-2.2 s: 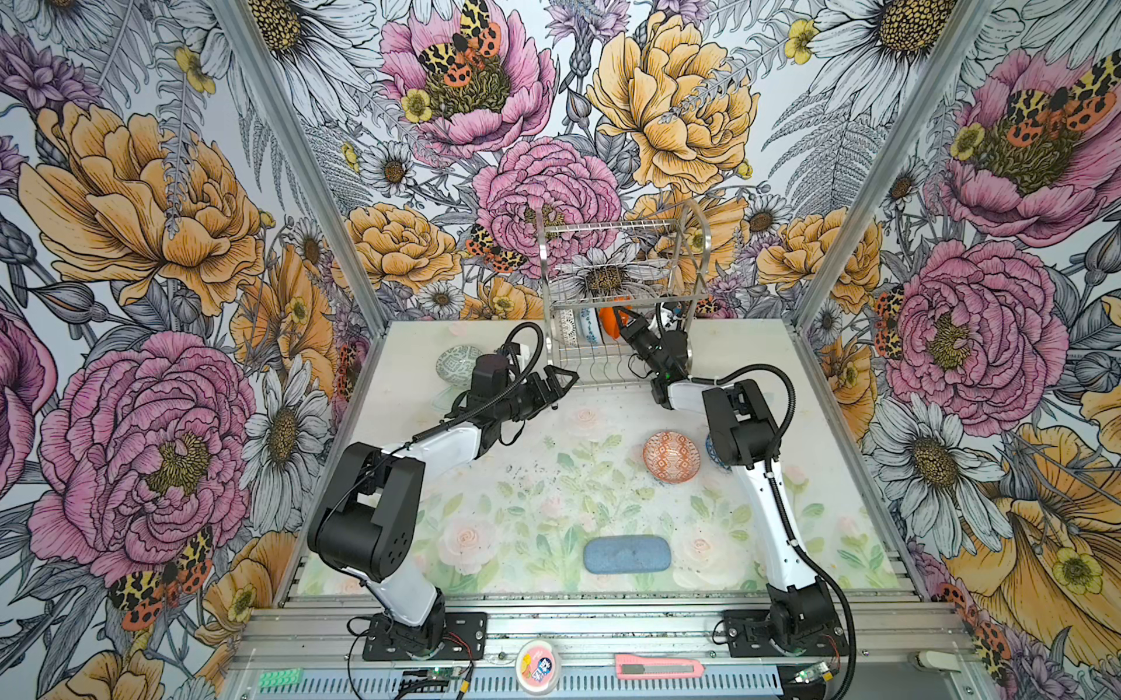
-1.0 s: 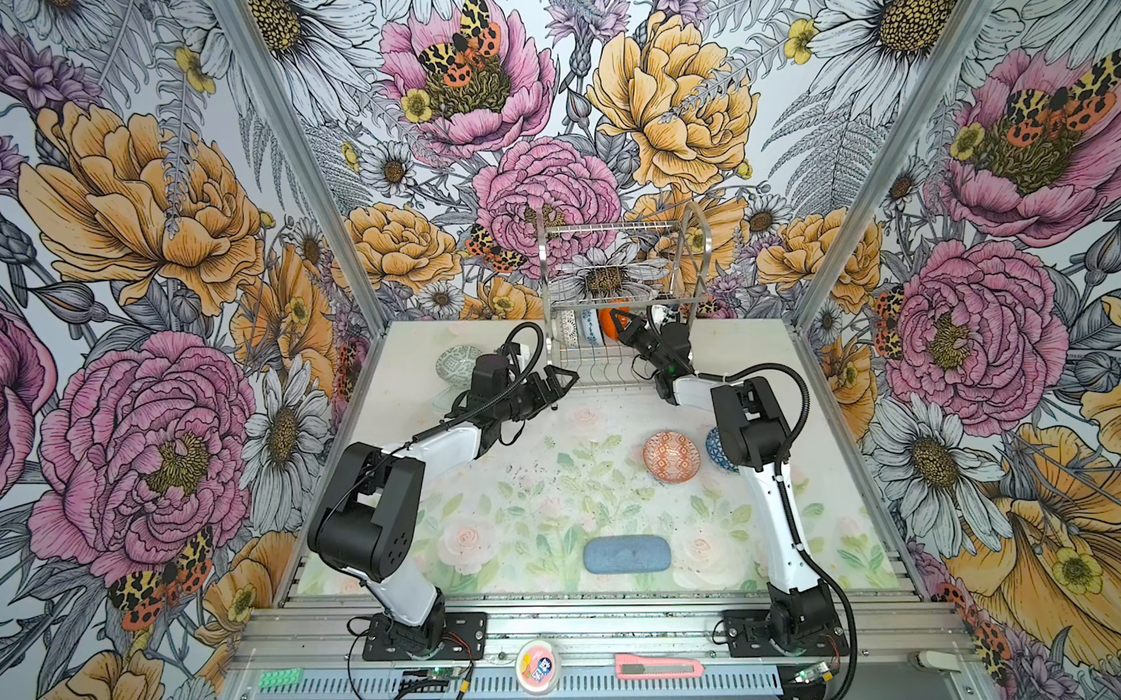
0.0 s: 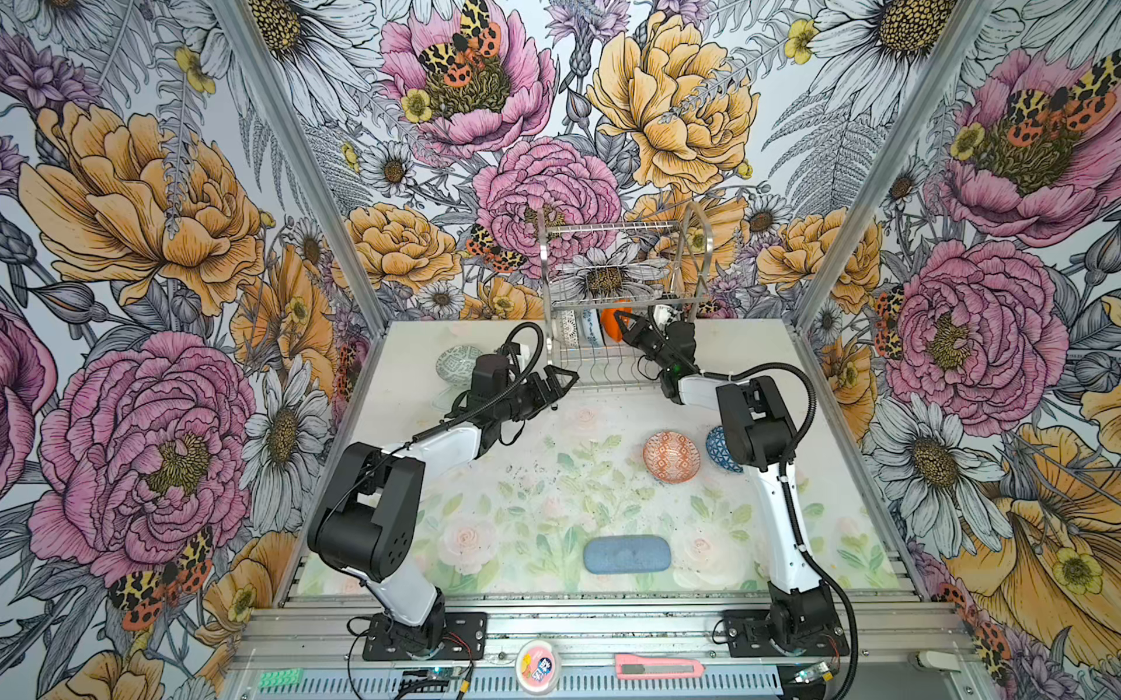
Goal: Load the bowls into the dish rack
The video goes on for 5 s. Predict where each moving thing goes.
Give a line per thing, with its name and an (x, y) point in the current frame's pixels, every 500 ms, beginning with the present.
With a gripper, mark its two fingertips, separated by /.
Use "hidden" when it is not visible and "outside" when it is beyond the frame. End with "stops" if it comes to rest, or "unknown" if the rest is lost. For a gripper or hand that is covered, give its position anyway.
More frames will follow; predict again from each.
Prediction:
right gripper: (615, 313)/(622, 310) (615, 315)/(622, 311) (616, 316)/(623, 312) (617, 317)/(624, 313) (617, 317)/(624, 313) (616, 318)/(623, 314) (615, 319)/(622, 316) (615, 322)/(622, 317) (615, 329)/(624, 322) (618, 338)/(627, 331) (620, 346)/(630, 339)

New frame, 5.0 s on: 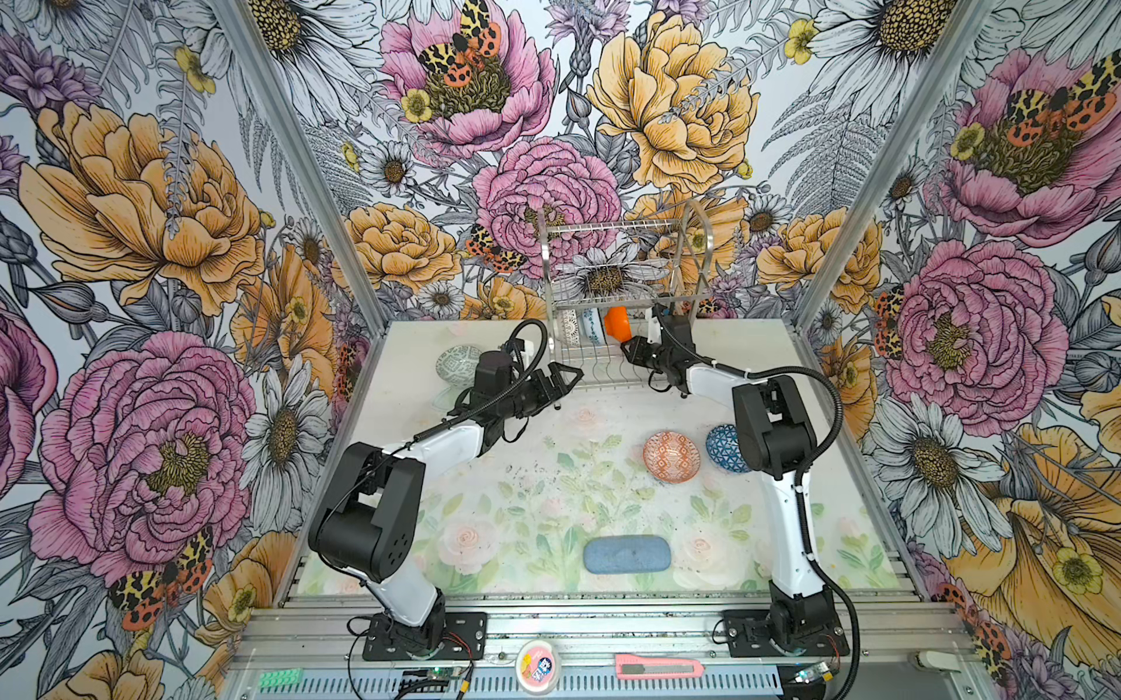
red patterned bowl with blue exterior: (671, 455) (671, 455) (671, 455) (671, 455) (671, 455) (671, 455) (671, 455) (668, 455) (642, 455) (602, 442) (599, 439)
left gripper: (583, 373)/(567, 367) (584, 373)/(567, 367) (585, 374)/(569, 369) (582, 386)/(568, 381) (590, 401)/(576, 395) (605, 416)/(589, 409) (612, 427)/(598, 419) (614, 435)/(602, 426) (610, 443)/(600, 433) (601, 448)/(593, 436) (593, 447)/(586, 436)
right gripper: (620, 346)/(631, 339) (619, 349)/(629, 342) (609, 353)/(621, 346) (609, 360)/(622, 353) (632, 372)/(643, 367) (657, 414)/(666, 407) (667, 445)/(674, 434) (674, 458)/(679, 446) (663, 453)/(666, 441) (619, 438)/(621, 428) (613, 431)/(617, 420)

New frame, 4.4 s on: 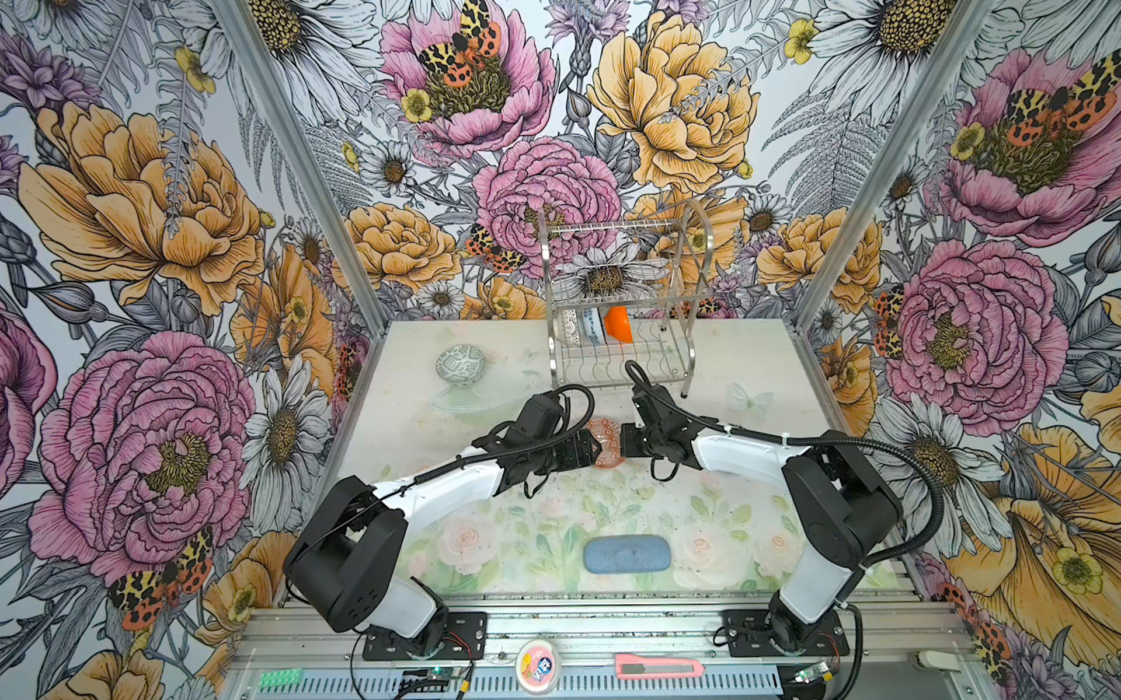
red patterned bowl with blue exterior: (603, 443) (599, 439) (595, 436) (599, 436) (603, 444) (603, 430) (591, 425) (580, 419) (580, 414) stops
left gripper: (603, 448)/(594, 436) (594, 447)/(587, 436) (585, 446)/(580, 436) (590, 444)/(585, 436) (594, 448)/(589, 439) (595, 432)/(590, 425) (588, 430)/(582, 423) (581, 427)/(574, 421) stops
right gripper: (620, 439)/(622, 429) (614, 432)/(617, 421) (608, 425)/(613, 413) (629, 416)/(638, 406) (641, 418)/(652, 408) (653, 418)/(664, 408) (623, 420)/(636, 410) (594, 421)/(608, 412) (589, 414)/(601, 405) (590, 409)/(599, 401) (589, 402)/(598, 395)

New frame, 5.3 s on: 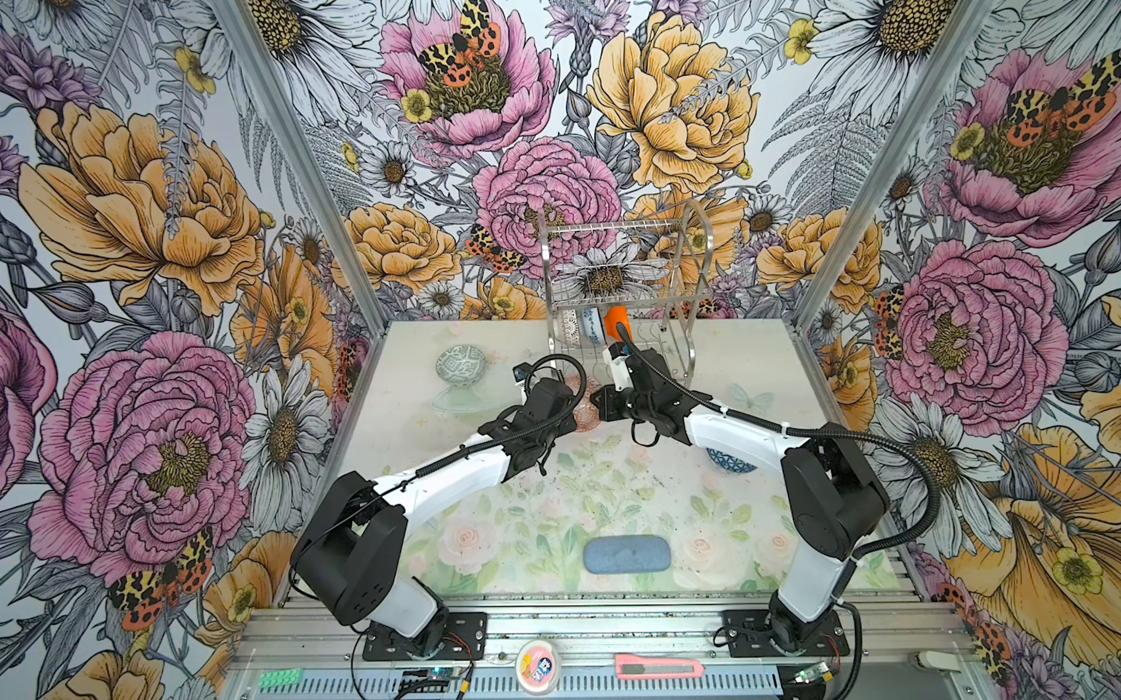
red patterned bowl with blue exterior: (580, 406) (583, 393) (585, 364) (592, 364) (592, 363) (585, 359) (580, 359) (575, 360) (569, 364) stops
left gripper: (576, 418)/(569, 413) (581, 405)/(573, 402) (587, 373)/(578, 378) (593, 369)/(586, 376) (588, 369)/(581, 376) (579, 364)/(572, 373) (575, 364)/(567, 371) (570, 367)/(563, 374) (564, 371)/(556, 377) stops
right gripper: (589, 397)/(597, 390) (603, 386)/(615, 378) (659, 379)/(673, 375) (681, 389)/(695, 384) stops

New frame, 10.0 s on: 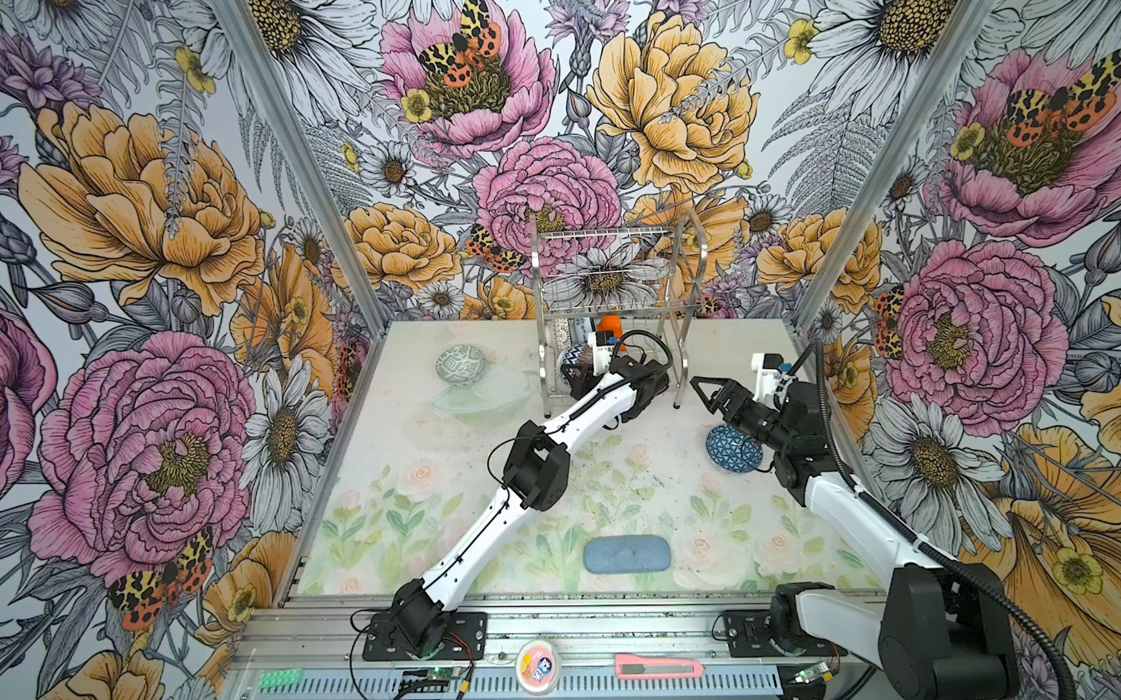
left gripper: (571, 367)/(562, 371) (573, 369)/(565, 373) (575, 371)/(568, 375) (579, 373)/(572, 377) (587, 375)/(578, 379) (603, 378)/(592, 385) (602, 378)/(591, 386) (600, 378)/(590, 387) (599, 380)/(588, 387) (593, 381)/(580, 386) (585, 378)/(571, 381)
right gripper: (690, 381)/(701, 376) (690, 381)/(701, 376) (691, 381)/(701, 376) (694, 380)/(704, 376) (694, 380)/(704, 376) (696, 380)/(706, 376) (698, 379)/(708, 376) (705, 379)/(715, 376) (721, 380)/(730, 376) (731, 385)/(741, 381) (730, 394)/(741, 389)

